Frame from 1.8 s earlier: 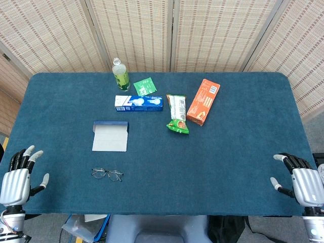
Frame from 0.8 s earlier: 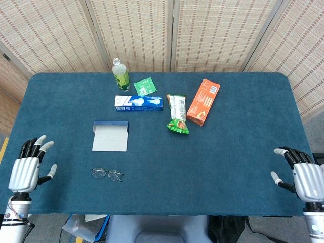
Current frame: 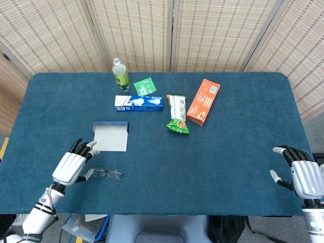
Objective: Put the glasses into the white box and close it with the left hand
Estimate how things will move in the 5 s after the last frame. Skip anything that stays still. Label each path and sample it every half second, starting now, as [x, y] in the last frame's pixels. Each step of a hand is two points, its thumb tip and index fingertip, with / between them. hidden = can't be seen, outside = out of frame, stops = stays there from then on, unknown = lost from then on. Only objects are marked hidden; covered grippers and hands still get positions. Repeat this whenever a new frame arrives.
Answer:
wire-frame glasses: [107, 174] [107, 174] [107, 174] [108, 174] [109, 173] [109, 167] [113, 152] [113, 143] [112, 135] [110, 133] [111, 131]
left robot hand: [93, 170]/[100, 152] [108, 174]/[113, 162] [108, 174]/[112, 165] [108, 174]/[111, 167] [109, 173]/[110, 166] [108, 168]/[109, 161] [112, 153]/[112, 147] [112, 143]/[114, 137] [111, 134]/[114, 128] [109, 132]/[112, 126] [108, 131]/[111, 124]
right robot hand: [270, 171]/[273, 149] [273, 172]/[275, 150] [273, 172]/[276, 151] [274, 173]/[277, 151] [274, 173]/[276, 151] [274, 173]/[276, 151] [275, 173]/[277, 152] [277, 175]/[280, 153] [279, 176]/[282, 155] stops

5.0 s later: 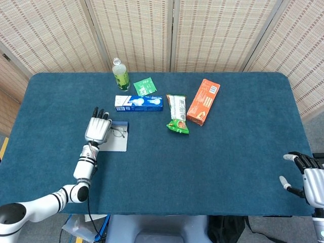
left robot hand: [108, 131]/[111, 124] [113, 132]/[118, 112] [115, 133]/[121, 109] [112, 132]/[117, 107] [112, 135]/[117, 107] [109, 144]/[116, 117] [107, 153]/[113, 126] [106, 153]/[111, 126] [105, 152]/[110, 126] [104, 150]/[109, 124] [103, 145]/[106, 119]

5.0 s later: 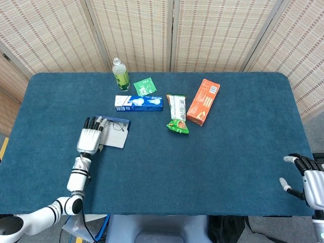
wire-frame glasses: [112, 125] [114, 123] [114, 121] [114, 121] [113, 126] [107, 137] [100, 146] [99, 143] hidden hidden hidden
white and blue glasses box: [110, 131] [113, 126] [114, 123] [114, 123] [113, 128] [107, 138] [100, 146] [99, 144] [98, 142] stops
left robot hand: [103, 145]/[106, 119] [105, 137]/[107, 117] [107, 132]/[108, 118] [108, 132]/[108, 119] [106, 137]/[107, 124] [99, 146]/[102, 134] [91, 151]/[94, 141] [91, 143]/[93, 133] [88, 139]/[90, 123] [89, 143]/[93, 120] [93, 148]/[98, 128]

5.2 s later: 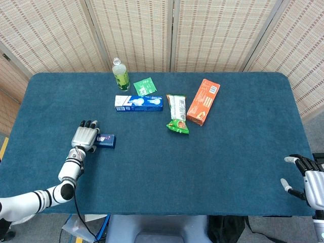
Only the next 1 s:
white and blue glasses box: [99, 140] [110, 137] [117, 140]
left robot hand: [95, 147]/[98, 130] [107, 144]/[110, 127] [113, 148]/[118, 119]

